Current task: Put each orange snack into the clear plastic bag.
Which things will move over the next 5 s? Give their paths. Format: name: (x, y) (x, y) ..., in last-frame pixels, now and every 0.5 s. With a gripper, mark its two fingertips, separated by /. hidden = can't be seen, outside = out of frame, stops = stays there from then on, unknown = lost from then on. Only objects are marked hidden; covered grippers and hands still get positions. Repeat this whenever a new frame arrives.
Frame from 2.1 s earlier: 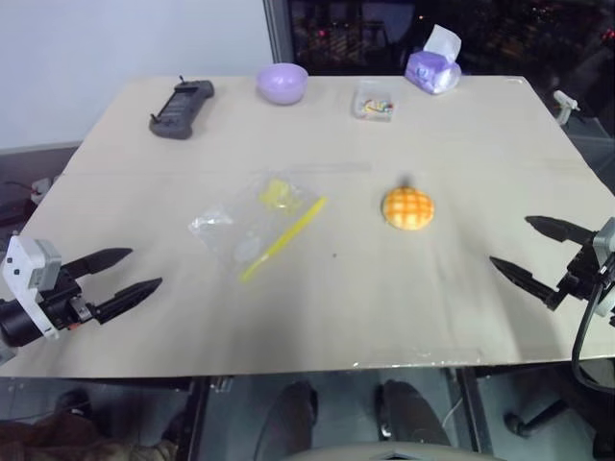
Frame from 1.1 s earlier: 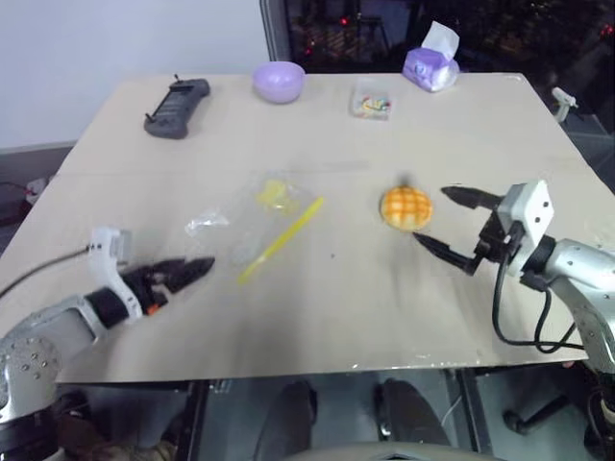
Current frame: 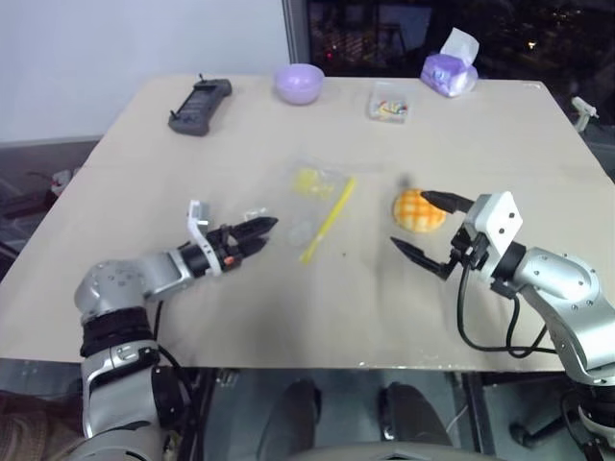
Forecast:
clear plastic bag with yellow zipper: (301, 206) (305, 201) (304, 192) (300, 182) (286, 179) (269, 188) (270, 193) (274, 196) (287, 189) (315, 170) (324, 162)
left gripper: (279, 220)/(268, 239) (290, 208)/(284, 219) (294, 194)/(292, 197) (291, 177)/(290, 180) (277, 171)/(276, 175) (256, 183)/(255, 187) (260, 194)/(259, 198) (267, 204)/(266, 207) (278, 200)/(281, 208) (295, 180)/(308, 200) (316, 174)/(331, 198)
right gripper: (420, 193)/(390, 237) (423, 193)/(392, 236) (407, 190)/(380, 231) (387, 188)/(365, 226) (359, 184)/(344, 213) (326, 187)/(322, 197) (319, 179)/(321, 195) (316, 174)/(323, 199) (324, 171)/(330, 187) (350, 153)/(351, 163) (362, 141)/(359, 147)

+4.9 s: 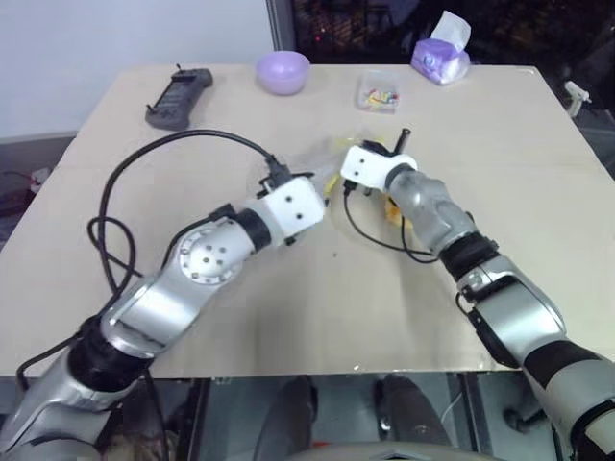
clear plastic bag with yellow zipper: (325, 161) (319, 164) (321, 163) (318, 165) (319, 169) (319, 173) (321, 176) (322, 179) (321, 187) (315, 177) (310, 173)
left gripper: (314, 174)/(329, 200) (322, 176)/(340, 191) (316, 178)/(324, 185) (295, 178)/(297, 181) (293, 180)/(295, 184) (295, 183)/(297, 187) (298, 187)/(300, 191) (300, 193)/(302, 197) (295, 202)/(297, 206) (285, 192)/(287, 196) (286, 188)/(288, 192)
right gripper: (363, 141)/(360, 147) (356, 139)/(353, 145) (353, 145)/(351, 150) (359, 151)/(354, 161) (356, 152)/(345, 175) (346, 154)/(336, 181) (337, 158)/(328, 186) (340, 165)/(333, 189) (369, 186)/(363, 192) (374, 177)/(362, 200) (370, 177)/(345, 194)

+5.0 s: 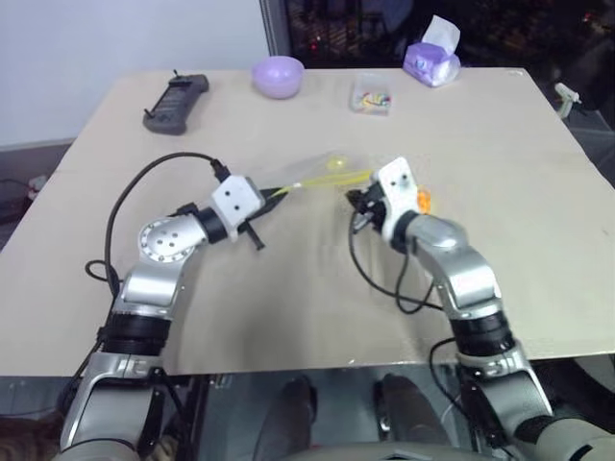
clear plastic bag with yellow zipper: (310, 173) (314, 180) (309, 185) (290, 170) (296, 168) (307, 169) (317, 171) (312, 185) (308, 183) (319, 185) (320, 198)
round orange bun: (406, 205) (406, 205) (406, 205) (406, 205) hidden hidden (362, 188) (351, 199) (343, 187) (353, 190) (353, 210)
left gripper: (286, 188)/(288, 192) (293, 193)/(295, 197) (295, 205)/(297, 208) (277, 191)/(279, 195) (278, 184)/(281, 188) (286, 184)/(289, 188) (293, 183)/(296, 187) (308, 208)/(310, 212) (308, 221)/(309, 226) (324, 220)/(325, 225) (319, 228)/(319, 233)
right gripper: (370, 177)/(345, 194) (356, 177)/(338, 187) (339, 179)/(334, 200) (366, 164)/(351, 201) (384, 168)/(361, 200) (380, 177)/(360, 200) (375, 186)/(358, 201) (363, 194)/(349, 210) (356, 184)/(338, 198) (363, 187)/(349, 203) (365, 208)/(353, 224)

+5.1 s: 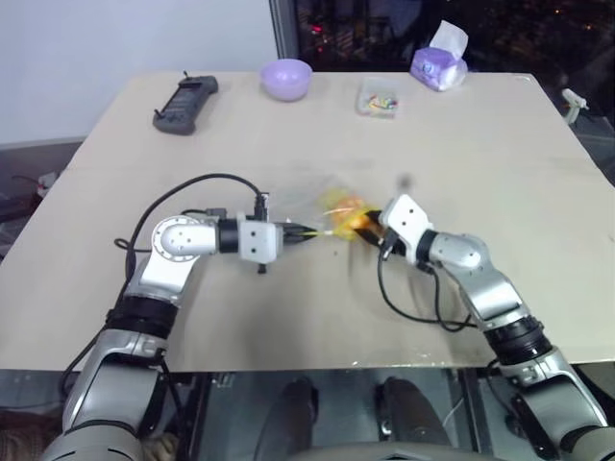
clear plastic bag with yellow zipper: (320, 202) (316, 198) (315, 195) (321, 189) (318, 182) (318, 177) (309, 162) (297, 147) (293, 142) stops
round orange bun: (352, 214) (353, 207) (357, 207) (357, 203) (354, 193) (355, 189) (339, 187) (329, 171) (324, 166) stops
left gripper: (317, 230)/(317, 235) (302, 225)/(303, 230) (291, 215)/(292, 220) (301, 206)/(302, 211) (311, 203)/(313, 207) (301, 187)/(304, 192) (302, 157)/(305, 161) (293, 133)/(295, 137) (293, 126)/(294, 130) stops
right gripper: (365, 213)/(353, 229) (364, 207)/(352, 223) (366, 210)/(356, 225) (367, 208)/(355, 217) (363, 192)/(347, 205) (370, 168)/(339, 200) (377, 183)/(348, 215) (374, 197)/(346, 223) (360, 193)/(341, 203) (351, 189)/(342, 196) (349, 192)/(334, 202)

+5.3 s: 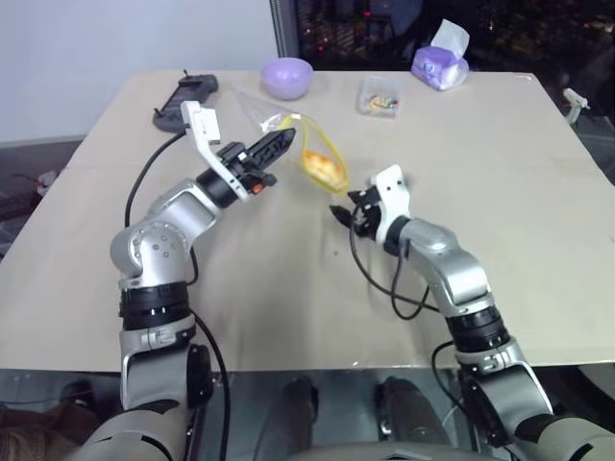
clear plastic bag with yellow zipper: (293, 143) (292, 143) (351, 163) (375, 167) (378, 163) (372, 176) (356, 202) stops
round orange bun: (323, 168) (323, 166) (375, 164) (394, 167) (381, 174) (385, 176) (369, 202) hidden (372, 202) stops
left gripper: (294, 128)/(296, 132) (295, 127)/(297, 131) (310, 157)/(311, 160) (332, 165)/(333, 169) (331, 135)/(332, 139) (323, 169)/(326, 173) (318, 208)/(321, 212) (328, 206)/(331, 209) stops
right gripper: (348, 193)/(330, 206) (347, 187)/(337, 192) (408, 165)/(405, 169) (430, 159)/(427, 164) (444, 131)/(440, 135) (443, 159)/(440, 164) (435, 202)/(417, 230) (337, 191)/(330, 217) (334, 200)/(332, 209) (336, 203)/(335, 209) (370, 205)/(368, 212)

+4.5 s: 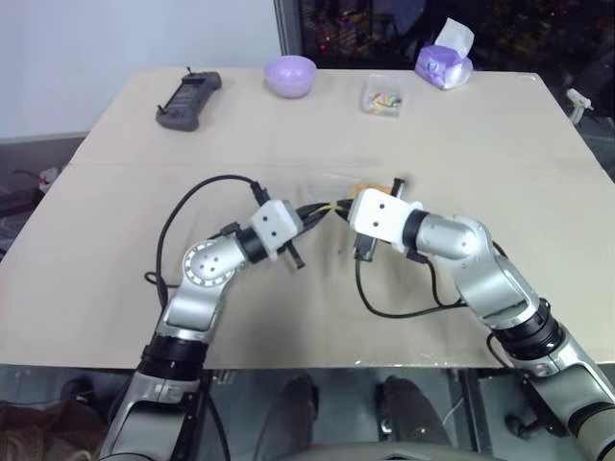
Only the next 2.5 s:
clear plastic bag with yellow zipper: (357, 198) (357, 199) (356, 200) (367, 154) (368, 166) (370, 213)
round orange bun: (372, 202) (371, 202) (371, 203) (383, 168) (382, 172) (381, 209)
left gripper: (330, 203)/(332, 207) (327, 204)/(328, 209) (323, 205)/(325, 210) (316, 116)/(318, 121) (317, 162)/(320, 167) (298, 219)/(310, 237)
right gripper: (336, 203)/(335, 209) (370, 205)/(368, 212) (403, 207)/(401, 214) (435, 112)/(431, 120) (432, 164)/(430, 172) (451, 221)/(440, 244)

